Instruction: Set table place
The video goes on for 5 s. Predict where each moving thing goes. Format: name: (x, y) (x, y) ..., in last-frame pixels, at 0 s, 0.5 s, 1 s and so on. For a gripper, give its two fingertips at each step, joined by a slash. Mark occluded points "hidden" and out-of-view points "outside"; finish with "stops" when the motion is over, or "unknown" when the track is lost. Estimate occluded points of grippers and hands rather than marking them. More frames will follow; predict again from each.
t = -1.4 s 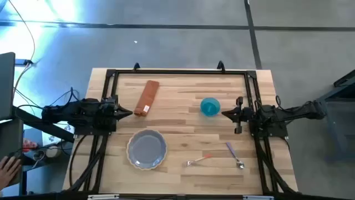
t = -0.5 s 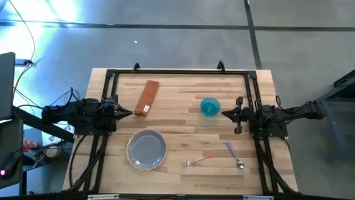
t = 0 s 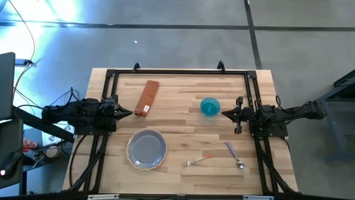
grey scalloped plate: (146, 149) (146, 149) (146, 149) (146, 149) (146, 149) (146, 149) (146, 149) (154, 146) (163, 142) (171, 128) (171, 128)
robot's left gripper: (133, 113)/(133, 113) (133, 110)/(133, 110) (132, 103)/(132, 103) (134, 97)/(134, 97) (139, 100)/(139, 100) (148, 110)/(148, 110) (145, 140)/(145, 140) (145, 150)/(145, 150) (162, 141)/(162, 141) (174, 118)/(174, 118) (168, 129)/(168, 129)
robot's right gripper: (221, 113)/(221, 113) (221, 113)/(221, 113) (221, 112)/(221, 112) (222, 104)/(222, 104) (231, 95)/(231, 95) (236, 82)/(236, 82) (226, 69)/(226, 69) (222, 65)/(222, 65) (222, 67)/(222, 67) (222, 67)/(222, 67) (223, 65)/(223, 65)

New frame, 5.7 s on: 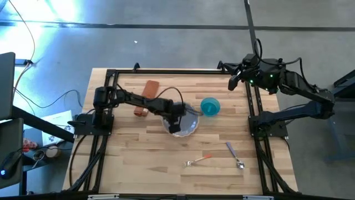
teal cup: (210, 107) (210, 107) (210, 107) (210, 107) (210, 107) (194, 96) (181, 112) (180, 119) stops
robot's left gripper: (175, 119)/(175, 119) (179, 109)/(179, 109) (159, 96)/(160, 99) (154, 95)/(155, 98) (156, 94)/(158, 98) (156, 95)/(158, 98) (156, 95)/(158, 99) (156, 95)/(158, 99) (156, 95)/(158, 99) (157, 95)/(158, 99) (160, 96)/(162, 99)
robot's right gripper: (223, 65)/(223, 65) (228, 78)/(228, 78) (221, 92)/(225, 88) (215, 102)/(219, 100) (215, 105)/(217, 104) (200, 91)/(200, 91) (187, 106)/(187, 106) (185, 114)/(185, 114) (184, 113)/(185, 111) (190, 109)/(192, 107) (217, 135)/(220, 133)

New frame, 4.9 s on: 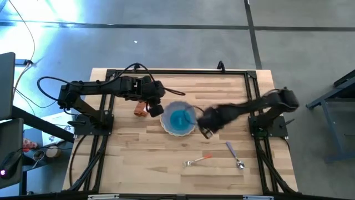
purple-handled spoon: (235, 156) (235, 156) (235, 156) (230, 148) (224, 138) (218, 128) (210, 117) (207, 114) (206, 112) (204, 110) (187, 107)
robot's left gripper: (159, 96)/(160, 99) (162, 95)/(163, 99) (164, 95)/(165, 98) (164, 95)/(165, 99) (164, 95)/(165, 98) (190, 97)/(191, 101) (199, 103)/(199, 107) (201, 96)/(202, 104) (203, 94)/(205, 101) (202, 95)/(202, 95) (179, 90)/(179, 90)
robot's right gripper: (213, 128)/(216, 126) (231, 154)/(235, 153) (234, 156)/(237, 155) (233, 157)/(236, 156) (230, 152)/(230, 152) (213, 125)/(213, 125) (207, 117)/(207, 117) (206, 113)/(206, 113) (201, 109)/(201, 109) (201, 111)/(201, 111) (213, 105)/(213, 105)

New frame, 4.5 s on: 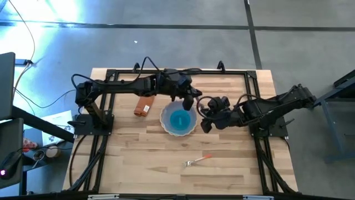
purple-handled spoon: (204, 110) (187, 107) (169, 105) (168, 113) (167, 112) (170, 113) (172, 116) (174, 118) stops
robot's left gripper: (202, 95)/(202, 95) (179, 90)/(179, 90) (170, 98)/(170, 98) (169, 106)/(170, 106) (168, 104)/(168, 105) (170, 107)/(171, 107) (171, 107)/(172, 107) (171, 107)/(173, 108) (167, 106)/(173, 109) (158, 96)/(165, 99) (145, 93)/(151, 96)
robot's right gripper: (201, 111)/(201, 111) (213, 105)/(213, 105) (215, 103)/(215, 103) (215, 100)/(215, 100) (215, 101)/(215, 101) (216, 101)/(216, 101) (216, 101)/(216, 101) (216, 102)/(216, 102) (216, 103)/(216, 102) (215, 105)/(215, 105) (201, 119)/(201, 119)

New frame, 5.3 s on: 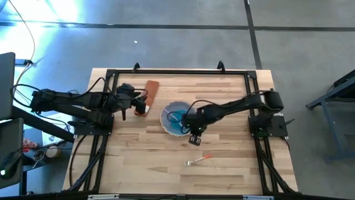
robot's right gripper: (193, 134)/(193, 134) (186, 130)/(186, 130) (186, 130)/(186, 130) (184, 128)/(184, 128) (183, 124)/(183, 124) (196, 122)/(196, 122) (205, 141)/(205, 141) (201, 150)/(201, 149) (199, 157)/(199, 152) (196, 162)/(195, 157) (195, 160)/(195, 158)

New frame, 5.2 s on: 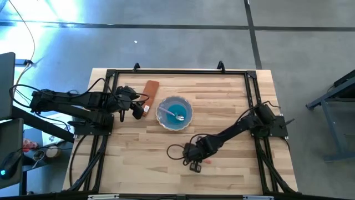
orange-handled fork: (197, 158) hidden (203, 110) (201, 120) (201, 118) stops
robot's right gripper: (194, 157)/(194, 156) (208, 121)/(208, 121) (202, 106)/(202, 106) (201, 115)/(201, 115) (200, 111)/(200, 111) (199, 111)/(199, 111) (198, 112)/(200, 112) (184, 105)/(187, 104) (185, 109)/(187, 107) (183, 112)/(185, 110) (180, 113)/(182, 110)

